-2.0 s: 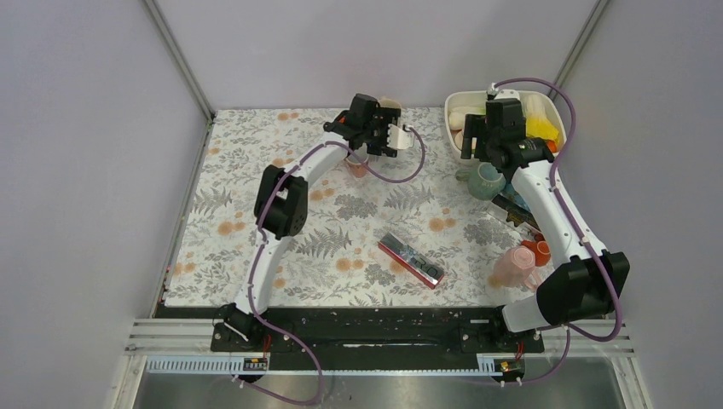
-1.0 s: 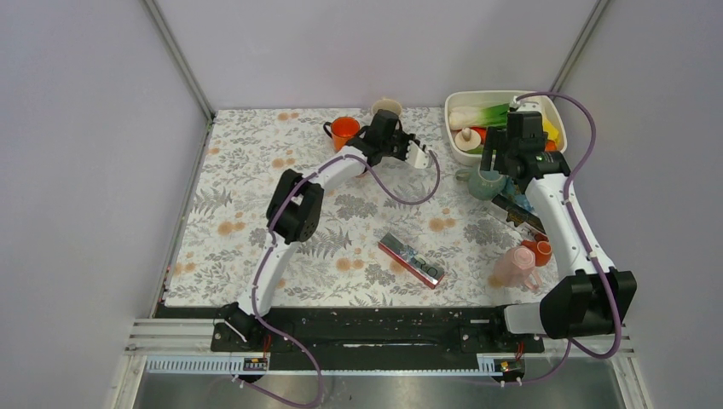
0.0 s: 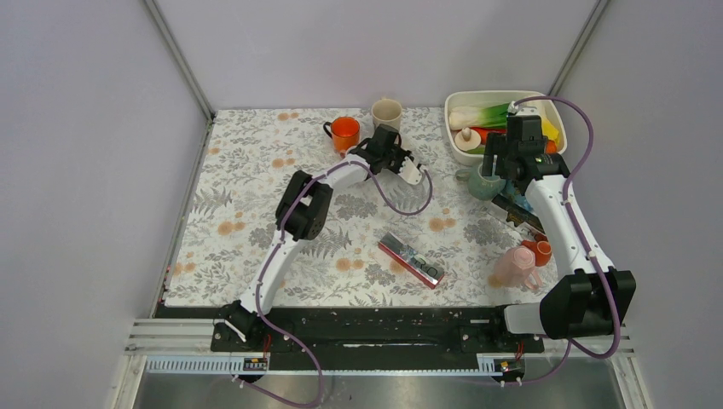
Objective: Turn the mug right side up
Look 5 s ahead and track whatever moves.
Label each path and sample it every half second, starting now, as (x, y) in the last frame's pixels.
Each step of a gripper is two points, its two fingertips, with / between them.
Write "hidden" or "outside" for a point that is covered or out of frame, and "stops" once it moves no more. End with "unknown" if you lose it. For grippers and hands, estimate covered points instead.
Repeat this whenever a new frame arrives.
robot's left gripper: (400, 152)/(400, 152) (395, 149)/(395, 149) (395, 147)/(395, 147) (391, 145)/(391, 145) (388, 145)/(388, 145) (388, 145)/(388, 145) (393, 149)/(393, 149) (401, 145)/(400, 147) (384, 120)/(387, 147) (348, 146)/(362, 171) (331, 157)/(348, 178)
robot's right gripper: (492, 168)/(525, 170) (492, 168)/(525, 170) (492, 168)/(525, 170) (492, 168)/(525, 170) (492, 168)/(525, 170) (492, 168)/(525, 170) (492, 168)/(524, 170) (492, 169)/(525, 172) (492, 165)/(521, 170) (480, 166)/(503, 167) (456, 179)/(467, 161)

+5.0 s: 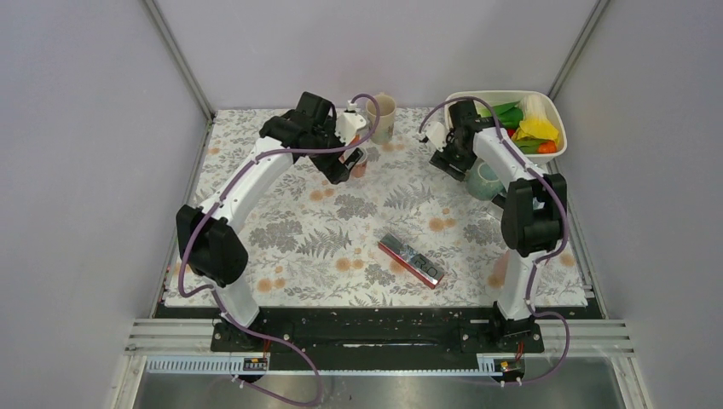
green mug: (485, 181) (482, 182) (480, 189) (460, 177) (438, 171) (423, 163) (411, 159) (393, 156) stops
robot's left gripper: (331, 158)/(348, 179) (331, 160)/(348, 181) (330, 159)/(347, 180) (340, 163)/(357, 181) (377, 164)/(392, 174) (405, 160)/(413, 170) (413, 168)/(414, 168) (400, 167)/(402, 169) (394, 177)/(395, 179) (398, 157)/(404, 168) (396, 155)/(406, 176)
robot's right gripper: (456, 179)/(467, 161) (459, 187)/(466, 172) (459, 184)/(461, 179) (441, 164)/(444, 159) (424, 155)/(429, 152) (415, 136)/(420, 133) (415, 133)/(420, 130) (429, 142)/(458, 137) (442, 153)/(474, 148) (448, 155)/(481, 149) (522, 158)/(557, 166)

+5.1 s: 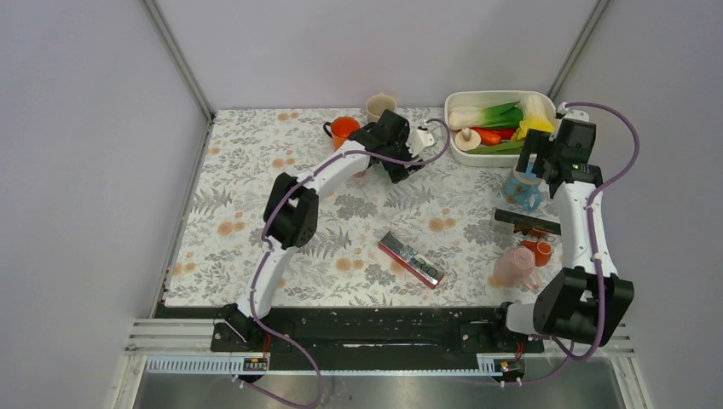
blue patterned mug: (522, 190) (522, 188) (521, 183) (510, 168) (497, 156) (473, 136) (454, 115) (443, 116) (422, 162) (383, 185) (387, 189)
robot's left gripper: (397, 156)/(407, 178) (408, 140)/(418, 165) (391, 152)/(402, 175) (390, 154)/(401, 176) (393, 150)/(409, 168) (410, 143)/(428, 149) (426, 132)/(436, 132) (431, 123)/(431, 123) (420, 157)/(422, 158) (388, 179)/(390, 180) (395, 190)/(397, 191)
robot's right gripper: (525, 163)/(560, 170) (525, 195)/(555, 191) (521, 192)/(539, 188) (524, 190)/(530, 189) (515, 173)/(521, 173) (469, 145)/(474, 144) (453, 134)/(457, 134) (437, 139)/(440, 139) (426, 175)/(433, 178) (423, 187)/(430, 191) (423, 187)/(432, 191)

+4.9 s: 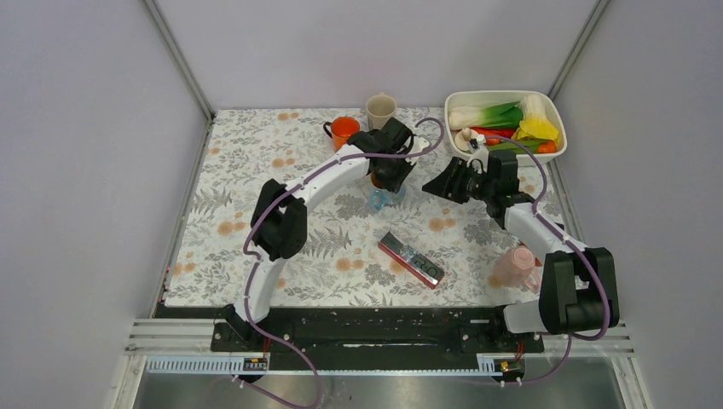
blue patterned mug: (386, 190) (389, 186) (390, 185) (392, 184) (393, 184) (395, 183) (399, 183) (400, 184) hidden hidden hidden
robot's left gripper: (395, 189)/(396, 191) (398, 173)/(407, 183) (366, 145)/(386, 162) (292, 137)/(318, 147) (299, 141)/(323, 151) stops
robot's right gripper: (423, 187)/(432, 191) (424, 187)/(435, 190) (398, 193)/(426, 194) (372, 186)/(404, 188) (370, 183)/(400, 188) (379, 193)/(407, 195) (392, 203)/(419, 203) (397, 205)/(407, 203) (400, 202)/(406, 201) (401, 198)/(407, 197) (400, 192)/(406, 190)

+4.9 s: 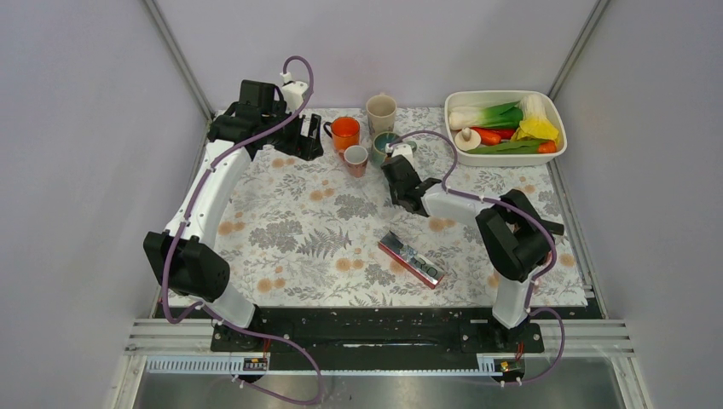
robot's right gripper: (400, 193)/(406, 191) (399, 188)/(405, 187) (397, 183)/(403, 182) (397, 181)/(403, 180) (401, 181)/(407, 179) (414, 176)/(421, 175) (415, 179)/(429, 176) (418, 181)/(442, 177) (430, 188)/(462, 183) (505, 200)/(535, 218) (516, 236)/(538, 263)

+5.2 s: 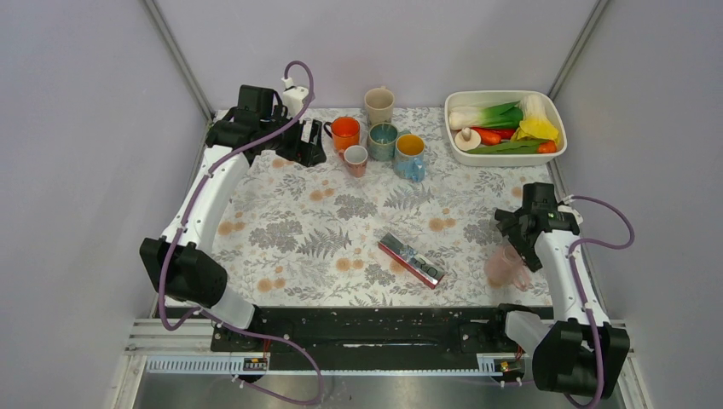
large pink mug: (506, 267) (464, 248) (458, 245) (452, 242) (447, 240) (447, 240) (447, 240) (448, 235) (440, 206) (427, 174) (423, 164)
robot's left gripper: (301, 148)/(325, 158) (302, 148)/(326, 158) (302, 148)/(326, 159) (303, 148)/(327, 159) (304, 148)/(327, 159) (304, 148)/(327, 160) (304, 148)/(327, 160) (305, 149)/(328, 160) (345, 167)/(361, 175) (405, 163)/(410, 162) (417, 164)/(417, 163)
robot's right gripper: (506, 236)/(527, 263) (452, 218)/(477, 239) (447, 215)/(480, 209) (459, 250)/(473, 219) (437, 236)/(449, 210) (440, 247)/(454, 223) (440, 246)/(452, 227) (438, 244)/(451, 223) (431, 220)/(448, 198) (417, 182)/(439, 161) (409, 182)/(428, 160)

